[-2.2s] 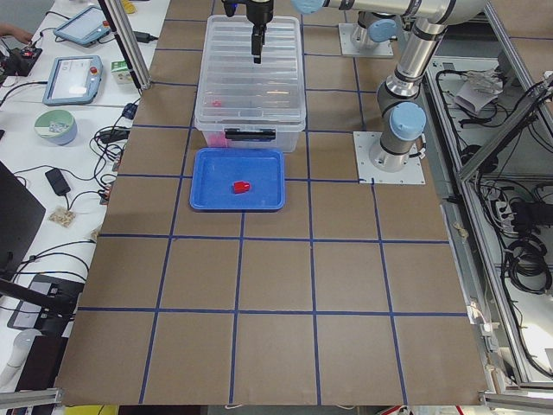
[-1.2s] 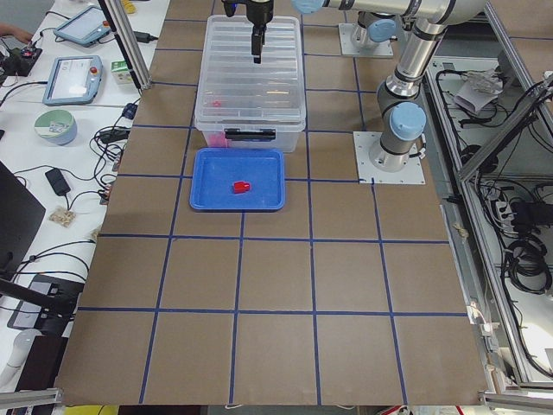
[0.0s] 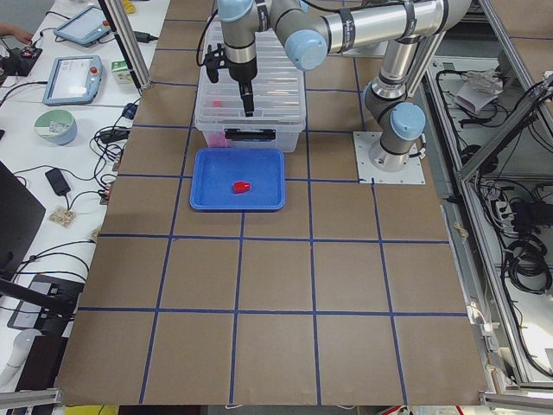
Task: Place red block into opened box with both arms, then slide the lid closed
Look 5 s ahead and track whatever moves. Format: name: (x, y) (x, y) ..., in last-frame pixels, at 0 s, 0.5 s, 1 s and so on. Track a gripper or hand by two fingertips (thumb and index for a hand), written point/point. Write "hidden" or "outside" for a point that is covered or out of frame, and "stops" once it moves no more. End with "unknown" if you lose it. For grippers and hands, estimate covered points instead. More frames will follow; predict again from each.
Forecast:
red block: (241, 187) (241, 187) (241, 187) (242, 188) (239, 180) (236, 173) (236, 160) (243, 129) (250, 110) (256, 118) hidden
clear ribbed plastic lid: (251, 70) (252, 63) (252, 52) (253, 33) stops
right gripper: (250, 117)/(249, 109) (244, 160)/(244, 152) (242, 190)/(241, 182) (243, 193)/(242, 185) (239, 186)/(238, 178) (235, 179)/(235, 171) (233, 166)/(233, 158) (240, 135)/(240, 127) (247, 115)/(247, 108) (254, 123)/(254, 117) (261, 127)/(261, 120)

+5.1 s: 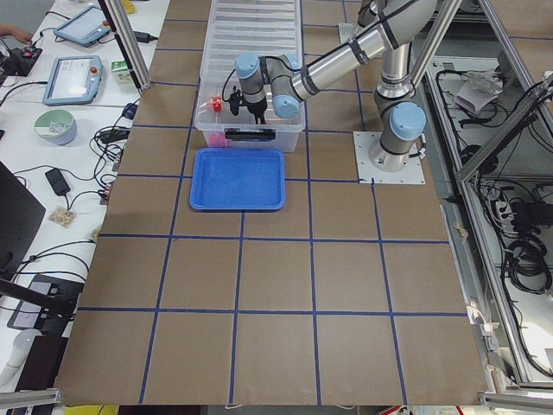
clear ribbed plastic lid: (253, 29) (253, 29) (253, 29) (253, 29) (253, 29) (253, 29) (253, 29) (253, 29) (253, 33) (252, 46) (252, 58)
right gripper: (263, 128)/(262, 121) (257, 121)/(257, 114) (253, 112)/(253, 106) (257, 90)/(257, 83) (261, 71)/(261, 64) stops

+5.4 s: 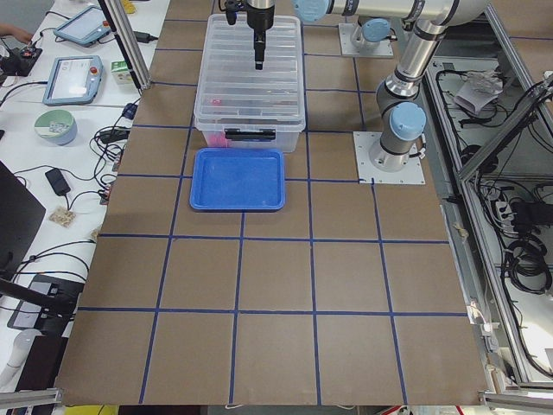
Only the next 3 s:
human hand: (27, 41)/(33, 42) (30, 36)/(32, 40) (33, 32)/(31, 38) (35, 30)/(31, 37) (33, 32)/(31, 38) (31, 35)/(32, 39) (28, 39)/(33, 41)

